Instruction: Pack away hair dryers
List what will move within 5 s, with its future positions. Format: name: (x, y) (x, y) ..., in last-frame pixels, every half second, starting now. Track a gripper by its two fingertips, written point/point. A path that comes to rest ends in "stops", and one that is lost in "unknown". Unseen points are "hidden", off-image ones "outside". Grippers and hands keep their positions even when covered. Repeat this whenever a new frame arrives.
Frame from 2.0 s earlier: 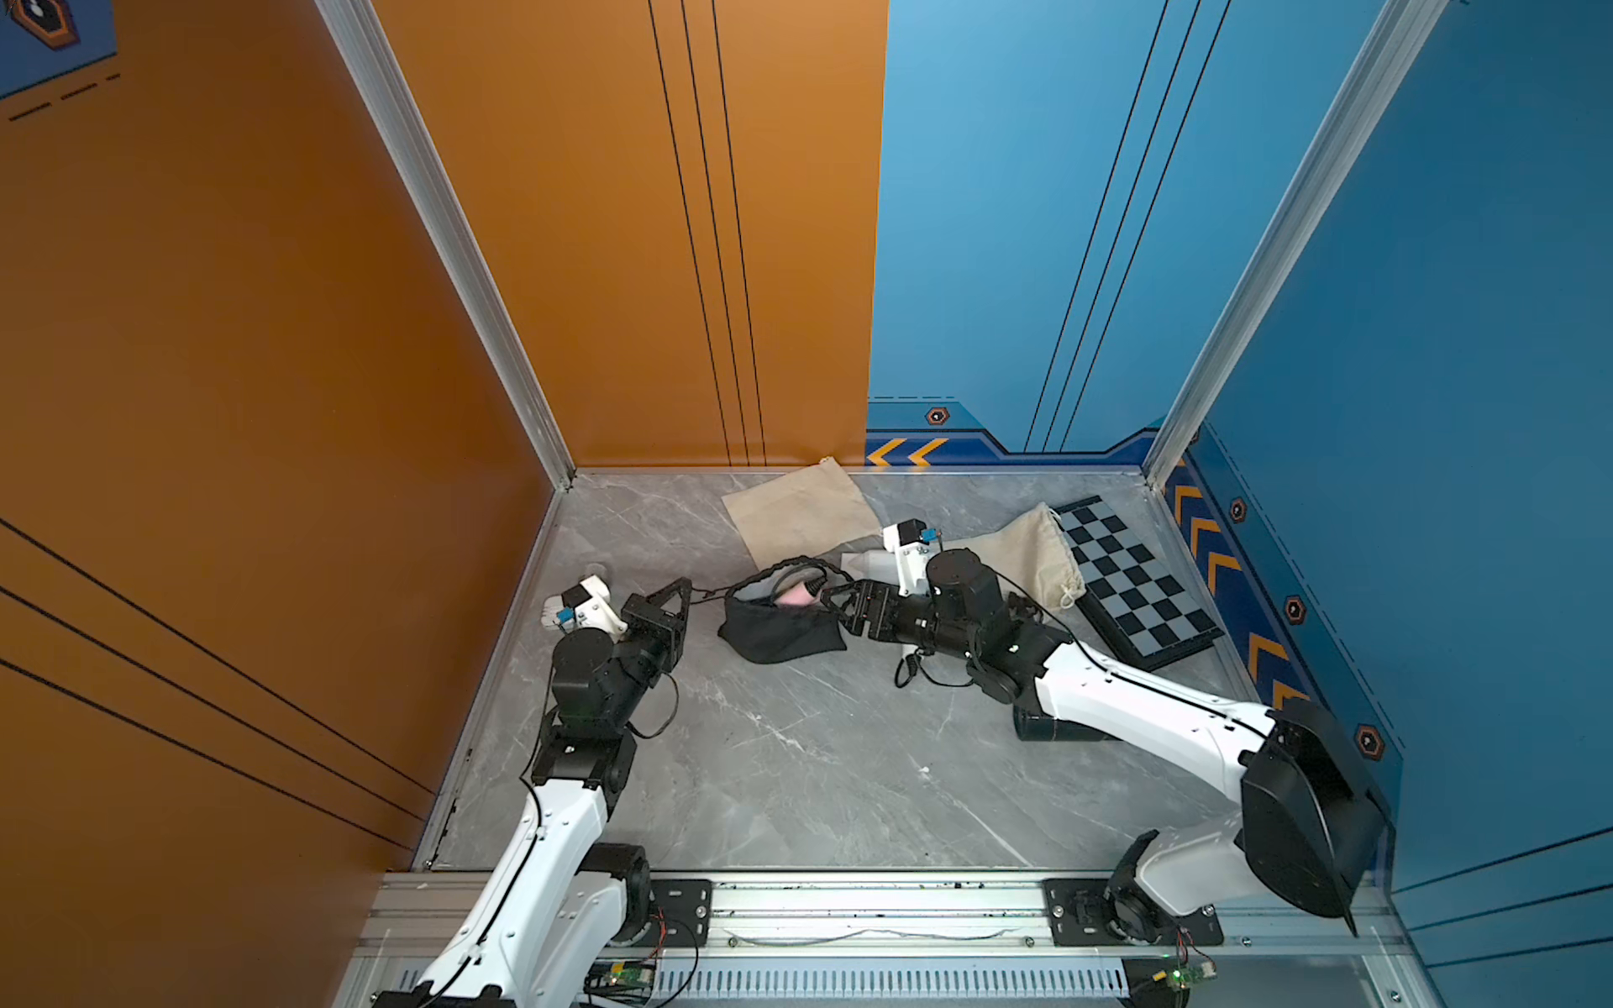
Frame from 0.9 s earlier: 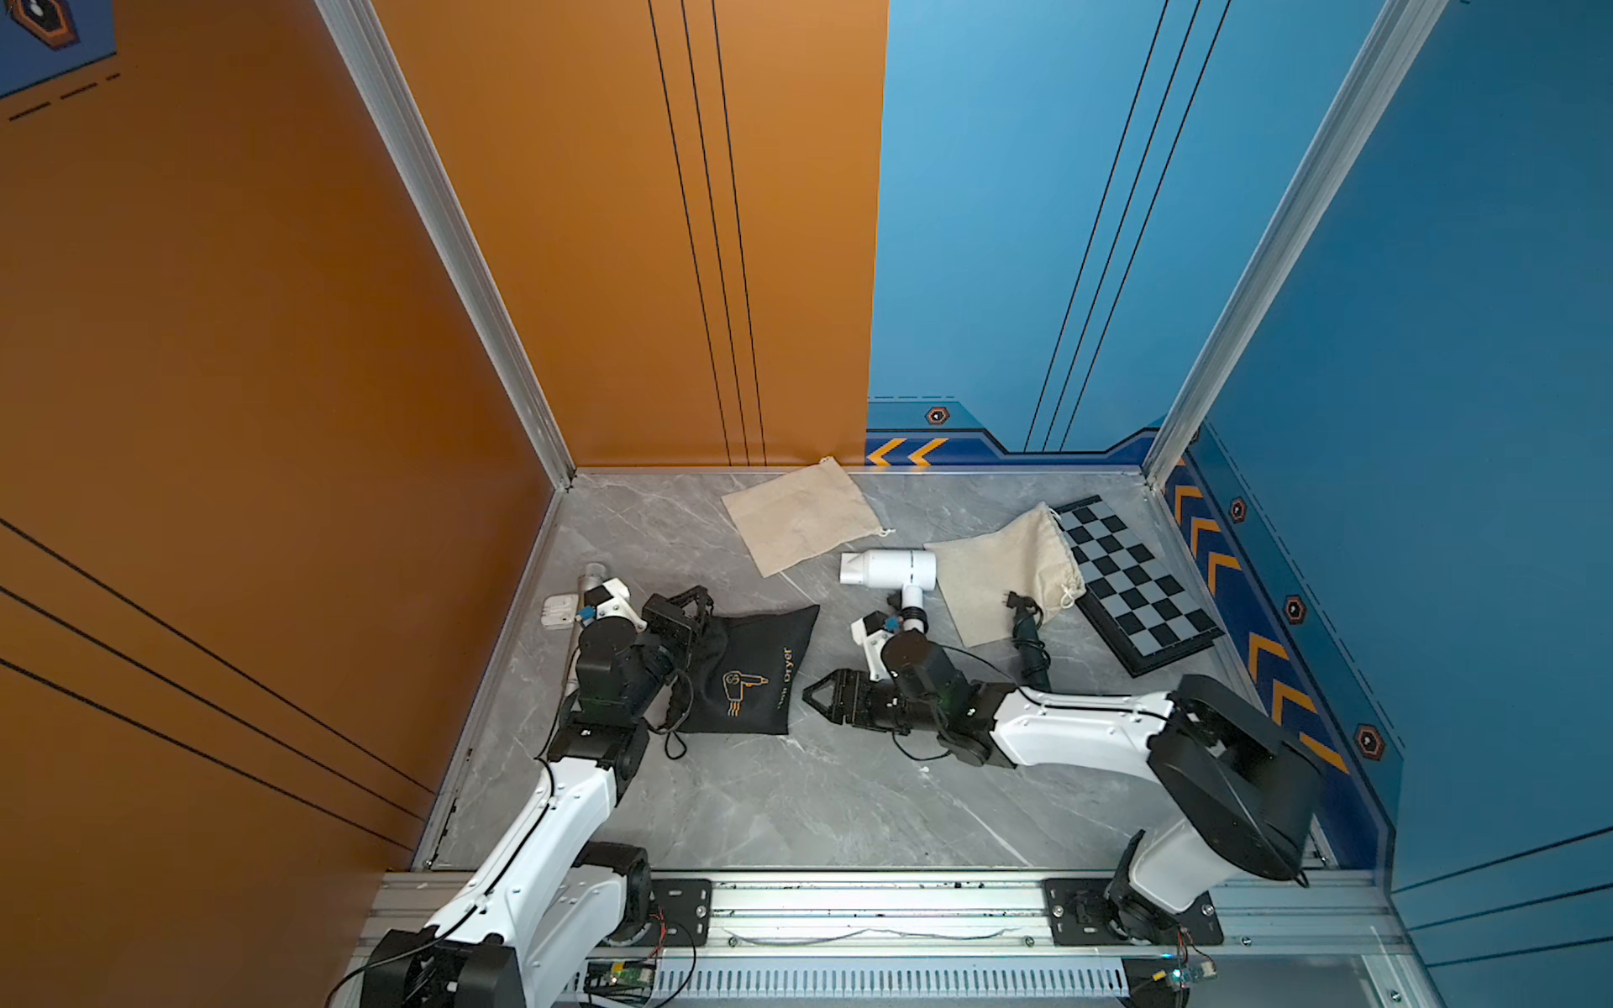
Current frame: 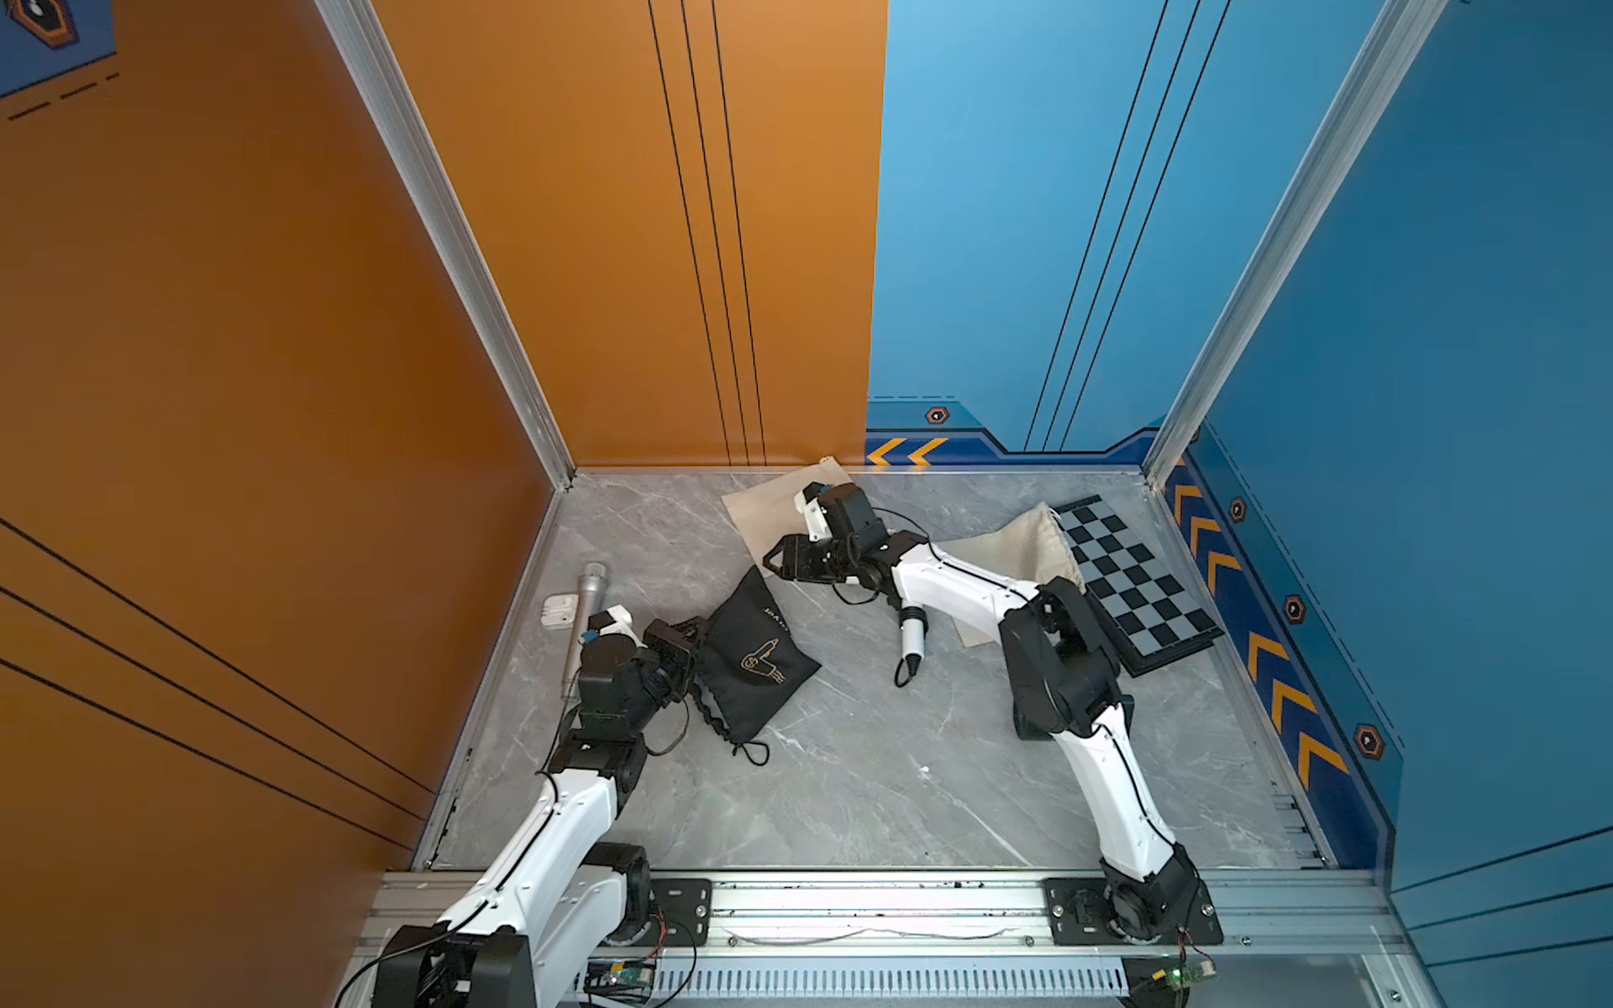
black drawstring bag: (749, 658) (749, 658) (749, 656) (749, 653) (746, 648) (781, 597) (789, 590) (771, 580) (747, 546) (723, 513) (706, 499)
robot's left gripper: (703, 622)/(703, 621) (717, 635)/(717, 634) (710, 601)/(710, 600) (708, 600)/(709, 598) (704, 591)/(705, 590) (668, 505)/(668, 504) (596, 498)/(596, 497) (557, 510)/(557, 509) (612, 457)/(612, 456) (558, 398)/(558, 397) (536, 401)/(536, 400)
robot's right gripper: (764, 562)/(787, 564) (776, 718)/(805, 695) (757, 772)/(785, 745) (733, 753)/(757, 730) (735, 743)/(737, 742) (846, 595)/(847, 595) (950, 532)/(951, 532) (932, 491)/(933, 491) (790, 414)/(791, 414) (766, 369)/(766, 369) (749, 389)/(749, 389)

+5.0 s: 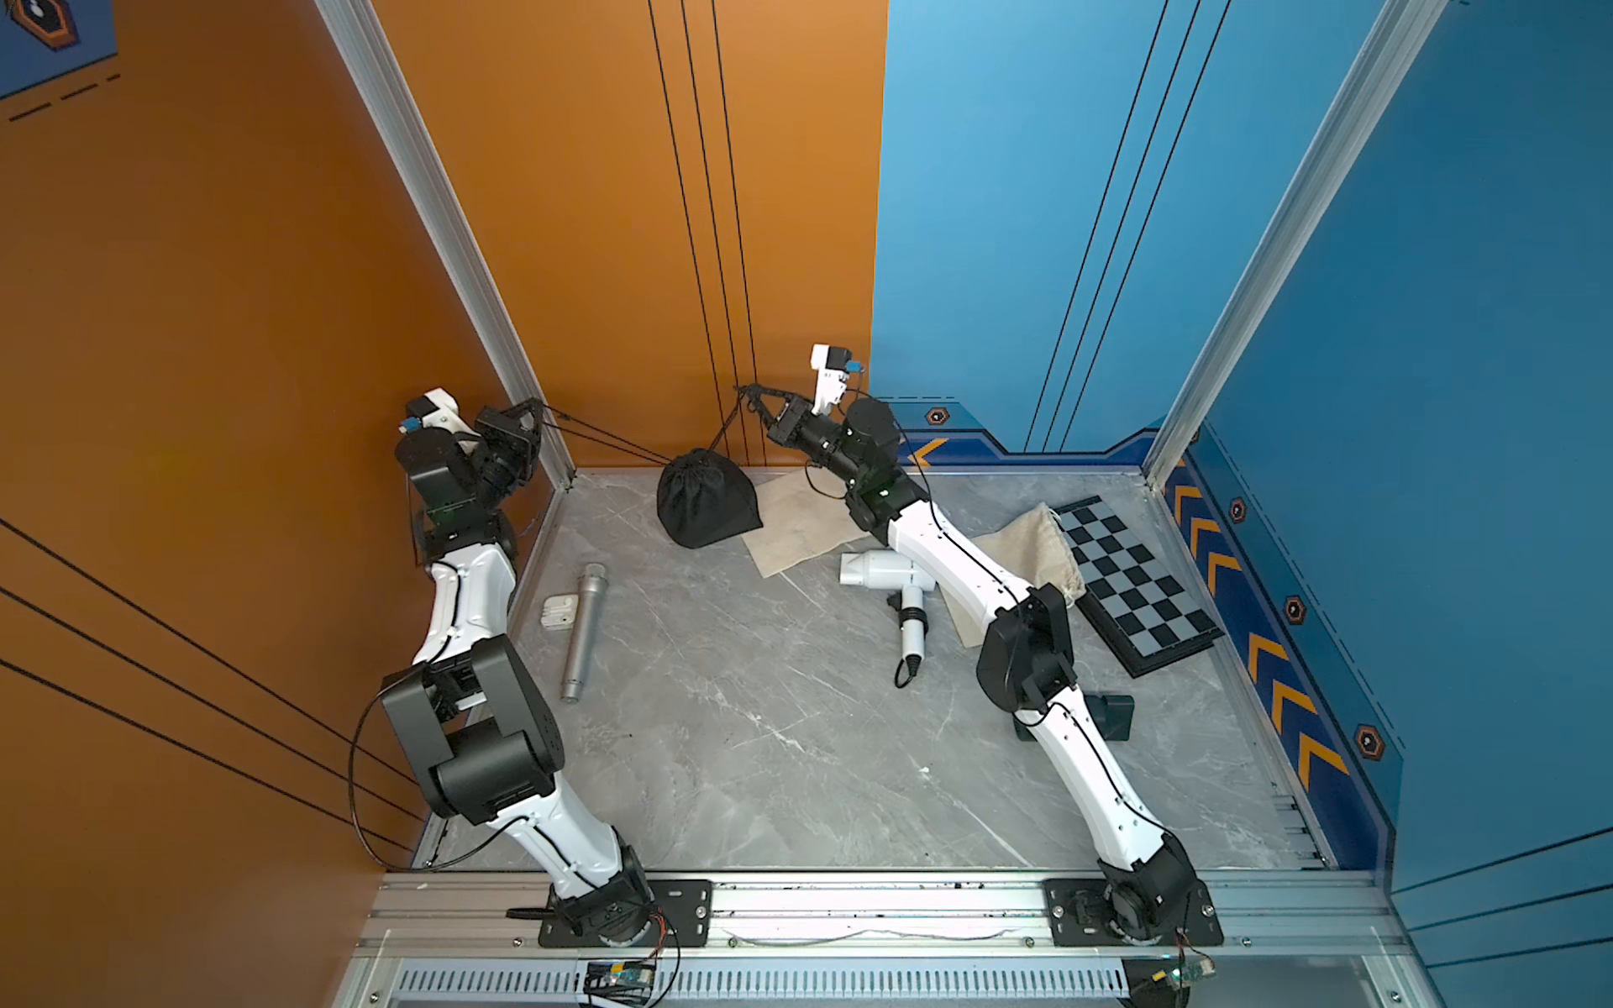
black drawstring bag: (706, 499) (682, 572) (667, 585) stops
beige drawstring bag: (1003, 572) (1003, 572) (1003, 572) (1003, 572) (1003, 572) (1003, 562) (997, 511) (911, 499) (825, 585) (777, 676) (780, 677)
robot's left gripper: (536, 401)/(536, 400) (539, 496)/(539, 495) (565, 526)/(593, 482) (725, 530)/(785, 527) (796, 570)/(854, 579) (799, 573)/(857, 579) (792, 569)/(850, 571) (710, 555)/(767, 538) (618, 589)/(672, 553) (627, 601)/(681, 565) (741, 539)/(802, 537)
robot's right gripper: (749, 389)/(749, 389) (677, 598)/(678, 598) (807, 513)/(863, 501) (1005, 521)/(1057, 533) (1036, 528)/(1074, 535) (1025, 521)/(1026, 521) (1046, 440)/(1048, 440) (970, 416)/(971, 416) (823, 530)/(825, 530) (811, 599)/(863, 598) (918, 592)/(968, 595)

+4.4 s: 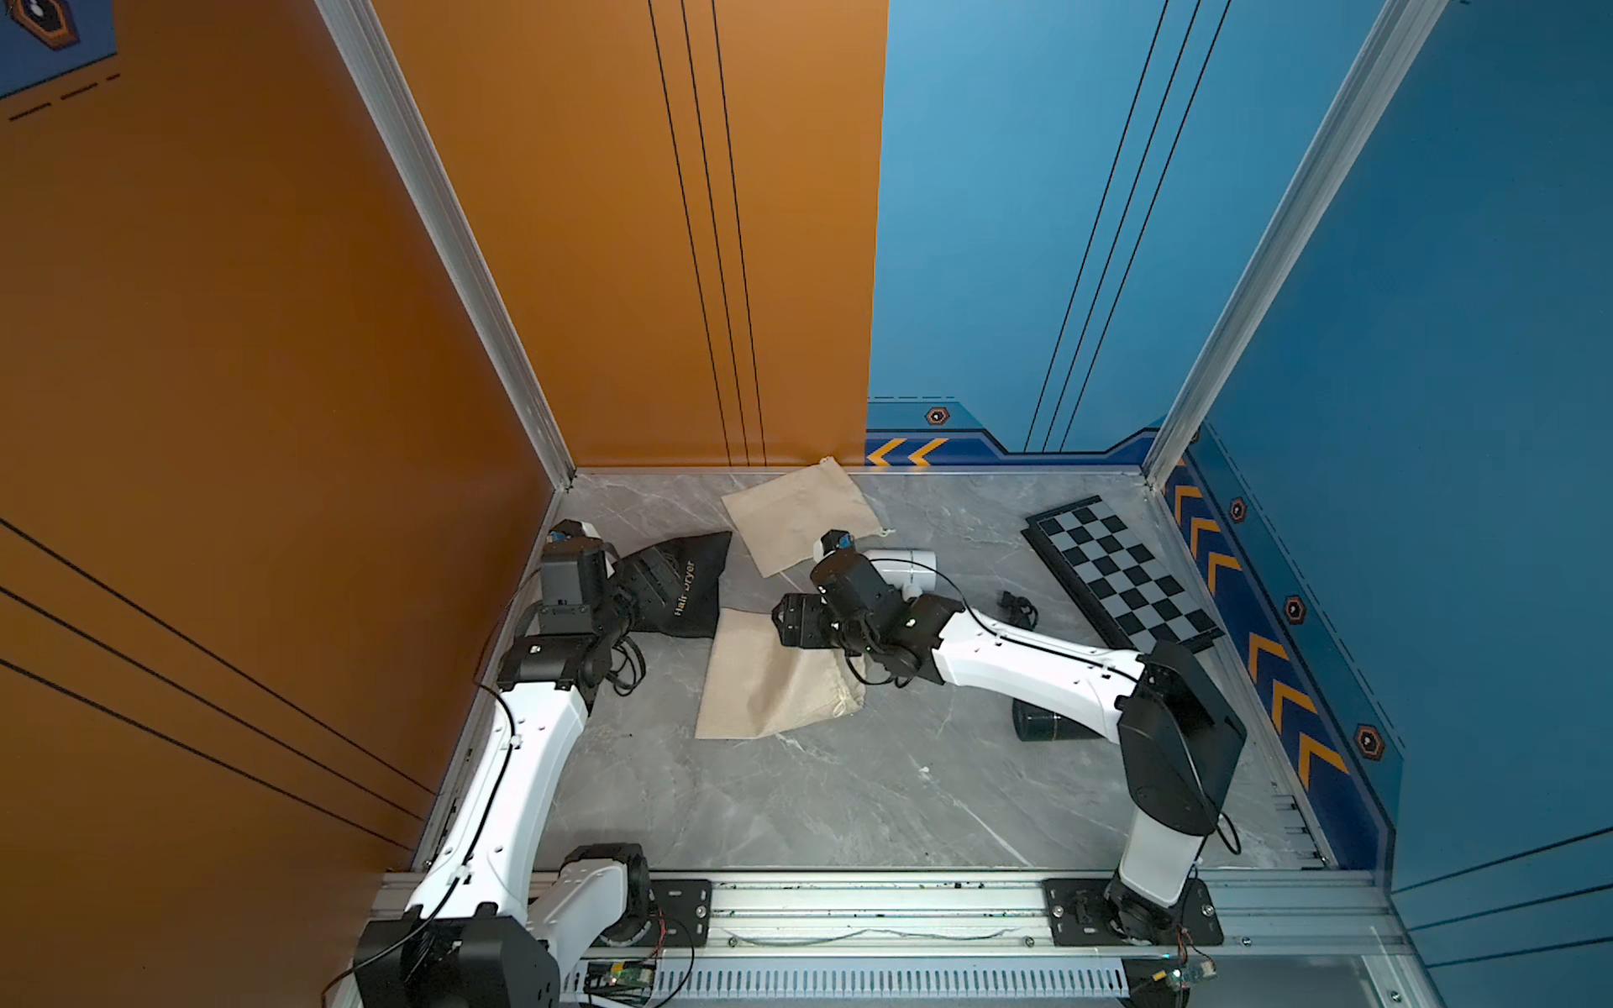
white hair dryer: (897, 590) (897, 590) (897, 590) (897, 590) (895, 591) (895, 568) (889, 539) (871, 530) (853, 529) (847, 522) (841, 513)
robot's left gripper: (620, 599)/(674, 562) (721, 550)/(782, 541) (779, 530)/(834, 537) (799, 534)/(850, 545) (801, 530)/(850, 541) (803, 523)/(850, 528) (816, 509)/(857, 509) (829, 499)/(862, 502) (833, 508)/(864, 511) (836, 503)/(855, 502) (830, 490)/(851, 489)
robot's right gripper: (775, 613)/(821, 614) (918, 572)/(969, 576) (903, 630)/(952, 628) (889, 634)/(932, 628) (899, 629)/(922, 625) (912, 615)/(934, 606) (927, 579)/(950, 563) (909, 577)/(930, 557) (892, 566)/(911, 544) (887, 555)/(906, 532) (881, 544)/(900, 520)

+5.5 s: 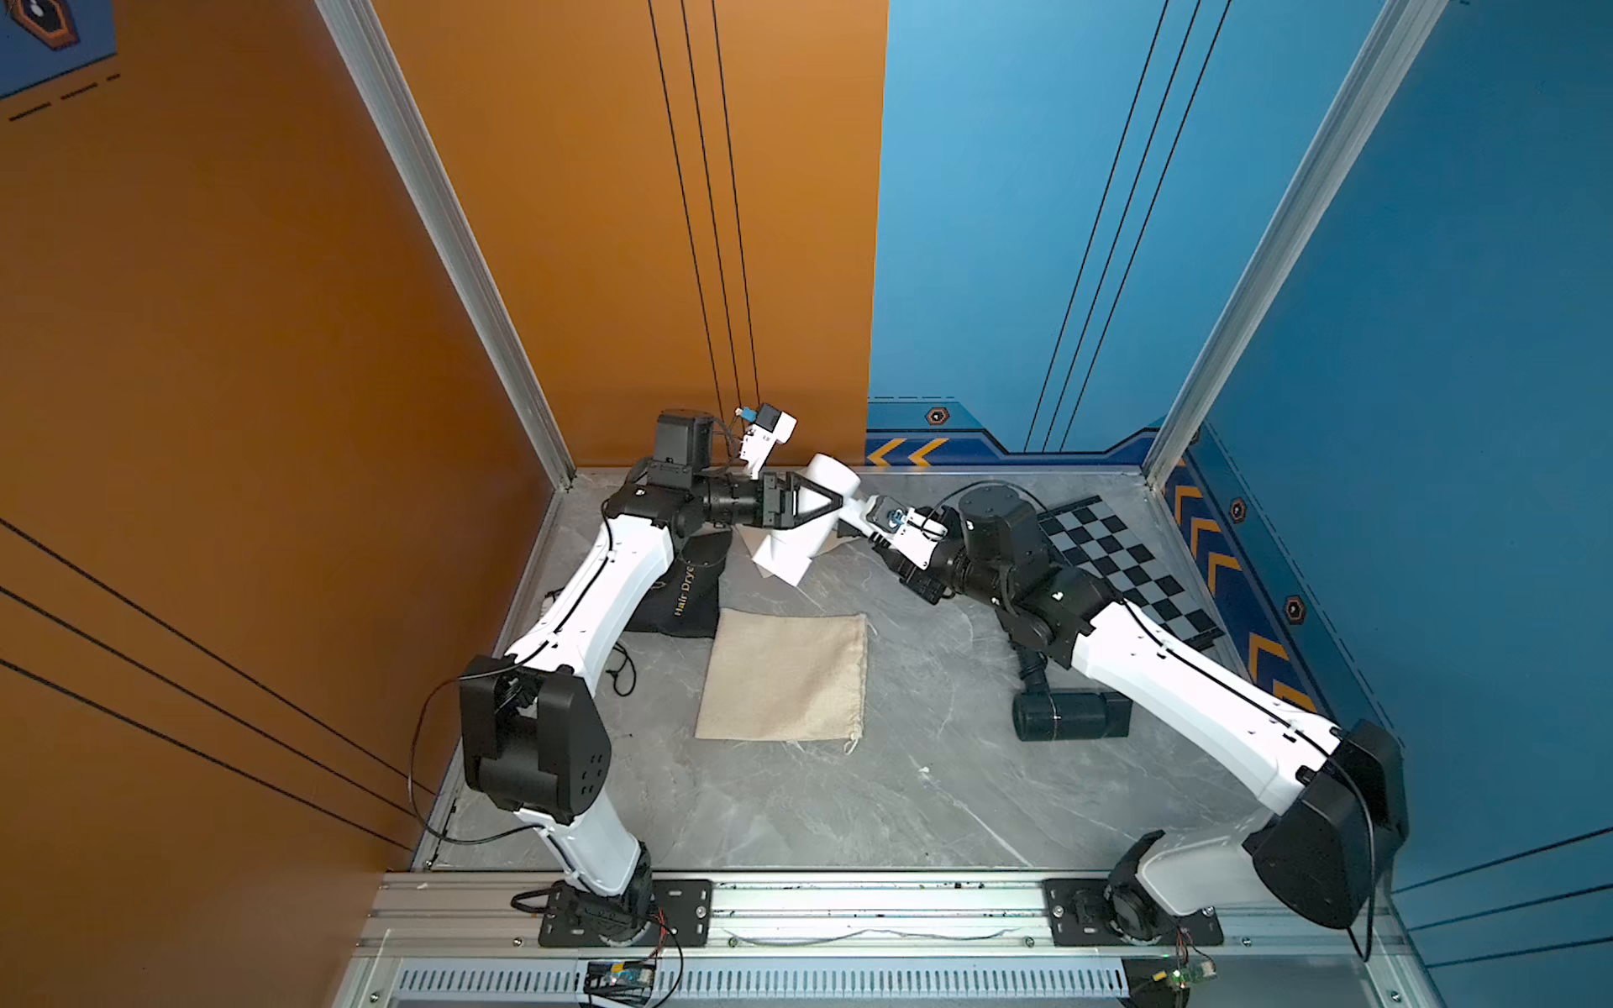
white hair dryer: (829, 519) (823, 525) (819, 511) (815, 490) (812, 486) (820, 494) (823, 494) (825, 492) (831, 491) (833, 486) (826, 478)
robot's left gripper: (824, 503)/(844, 503) (821, 510)/(839, 513) (811, 495)/(835, 501) (806, 469)/(836, 475) (798, 454)/(835, 463) (804, 460)/(842, 470) (808, 443)/(846, 455) (808, 454)/(843, 466) (827, 459)/(862, 472) (820, 446)/(858, 457) (803, 446)/(835, 443)
robot's right gripper: (873, 548)/(889, 521) (869, 549)/(882, 520) (863, 534)/(877, 505) (849, 507)/(872, 485) (829, 492)/(857, 482) (825, 496)/(850, 497) (837, 482)/(877, 495) (901, 490)/(926, 494) (868, 521)/(891, 524) (849, 533)/(872, 537) (894, 523)/(923, 526)

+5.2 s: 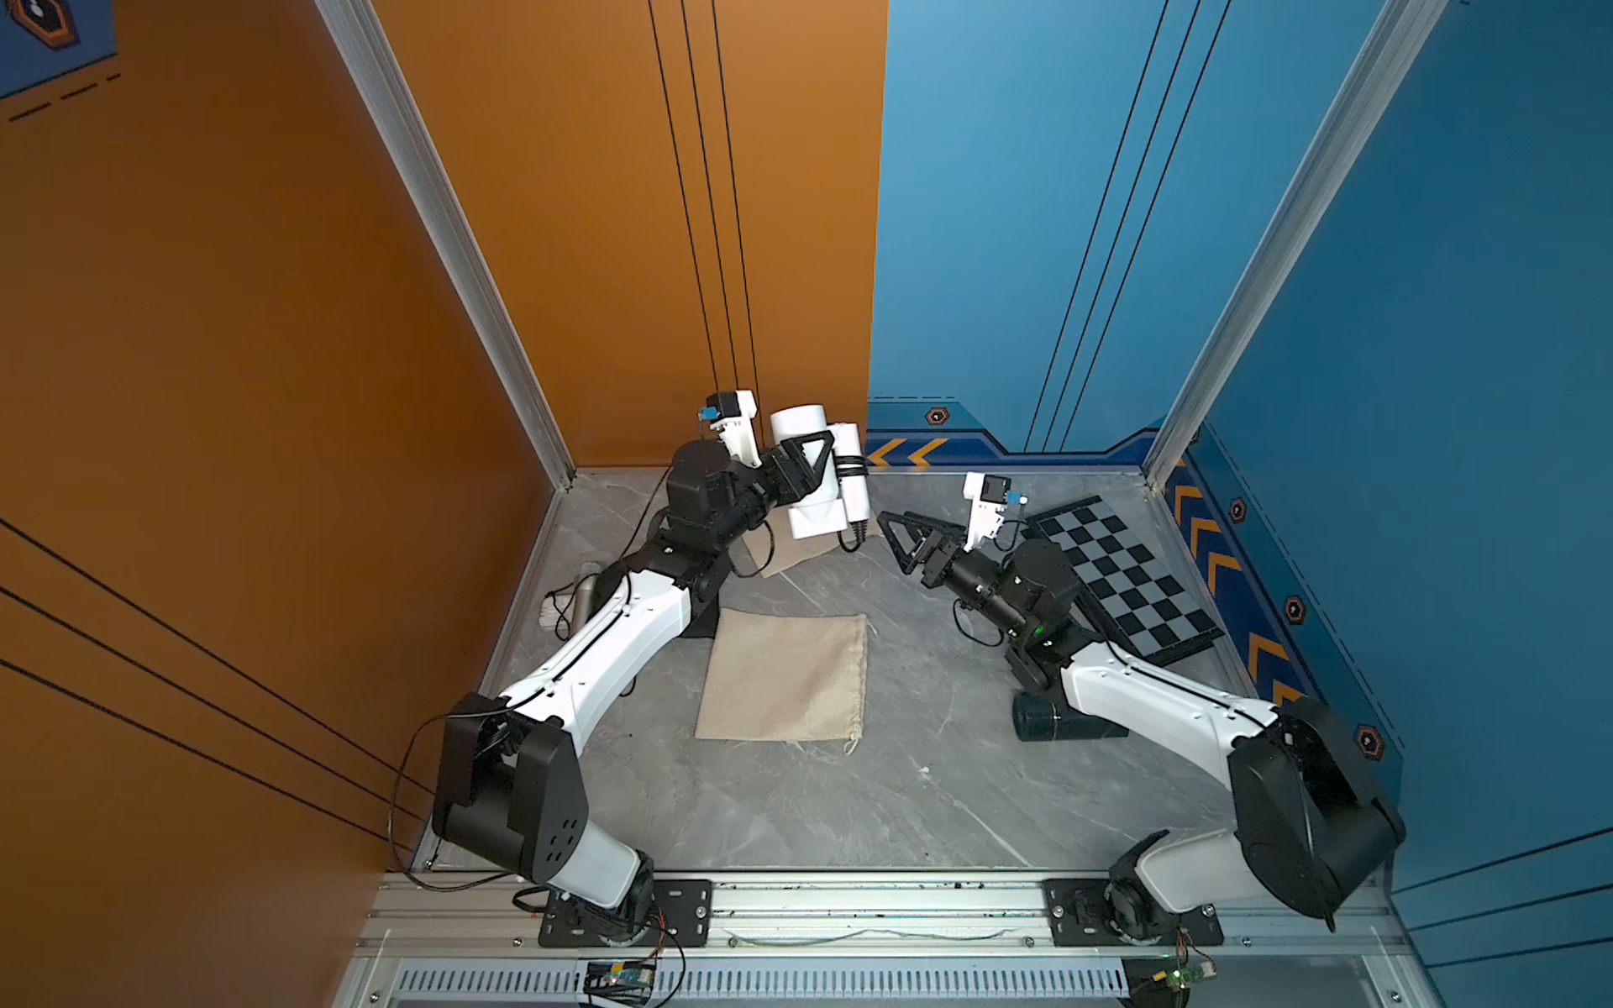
beige drawstring bag: (784, 678) (784, 678) (784, 678) (784, 678) (784, 678) (784, 678) (784, 678) (784, 678) (784, 678) (790, 671) (806, 645)
white hair dryer: (822, 474) (828, 467) (832, 464) (831, 463) (829, 461) (896, 470) (997, 503) (1021, 559) (1020, 577) (1012, 585) (959, 634)
robot's left gripper: (801, 446)/(831, 436) (816, 444)/(843, 431) (815, 436)/(841, 423) (816, 437)/(842, 424) (811, 438)/(840, 423) (762, 455)/(807, 439) (802, 619)/(862, 622) (821, 681)/(871, 693) (840, 662)/(869, 671) (845, 648)/(847, 649) (830, 602)/(832, 603)
robot's right gripper: (881, 516)/(904, 517) (870, 492)/(878, 493) (866, 476)/(872, 477) (858, 468)/(863, 470) (858, 468)/(863, 470) (904, 473)/(909, 477) (1028, 507)/(1043, 516) (1046, 564)/(1064, 574) (1040, 578)/(1057, 587) (1037, 585)/(1055, 593) (978, 628)/(994, 630)

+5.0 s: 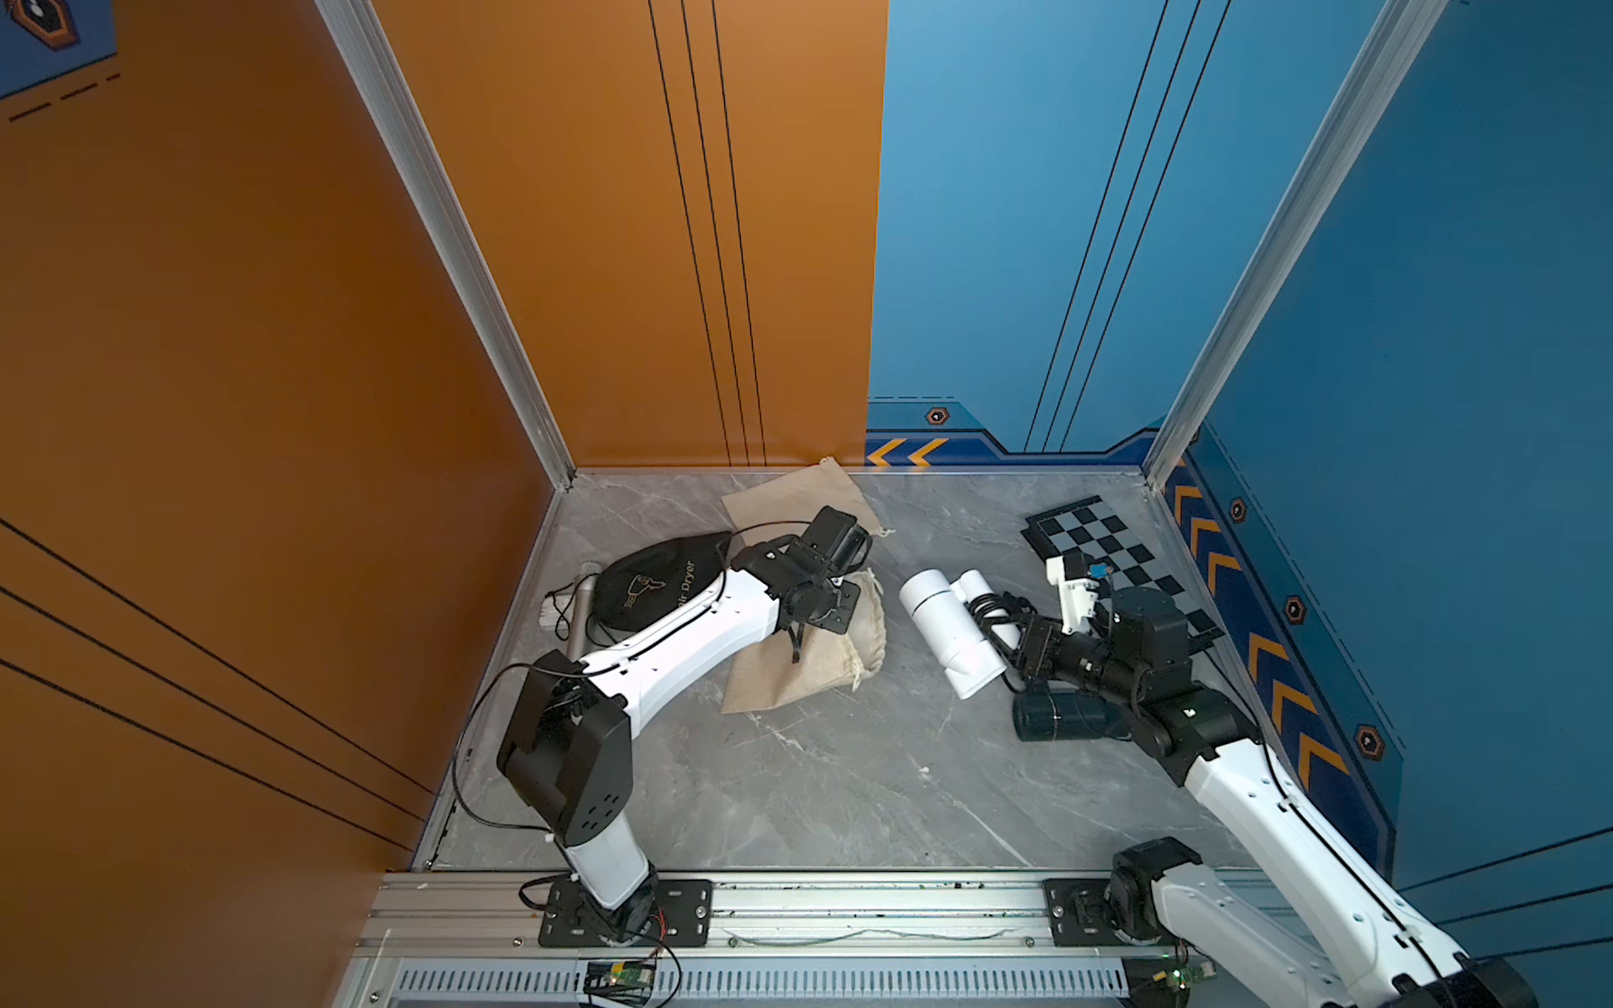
beige drawstring bag: (806, 645) (806, 643) (809, 643) (824, 642) (840, 643) (853, 644) (858, 633) (866, 635) (922, 644) (930, 625) (914, 619)
white hair dryer: (963, 630) (922, 675) (916, 677) (903, 672) (900, 657) (890, 660) hidden hidden hidden hidden hidden
robot's left gripper: (829, 603)/(831, 604) (841, 610)/(843, 610) (841, 610)/(842, 611) (866, 622)/(868, 623) (879, 613)/(881, 614) (903, 623)/(905, 624) (913, 608)/(915, 609) (876, 589)/(878, 589) (910, 594)/(912, 594) (924, 562)/(925, 563) (913, 556)/(915, 557)
robot's right gripper: (983, 624)/(1000, 626) (941, 664)/(958, 664) (933, 664)/(951, 664) (907, 661)/(925, 660) (907, 628)/(923, 630) (897, 615)/(912, 618) (883, 605)/(899, 609) (871, 597)/(904, 609) (921, 594)/(963, 609) (934, 560)/(974, 588) (917, 568)/(956, 588)

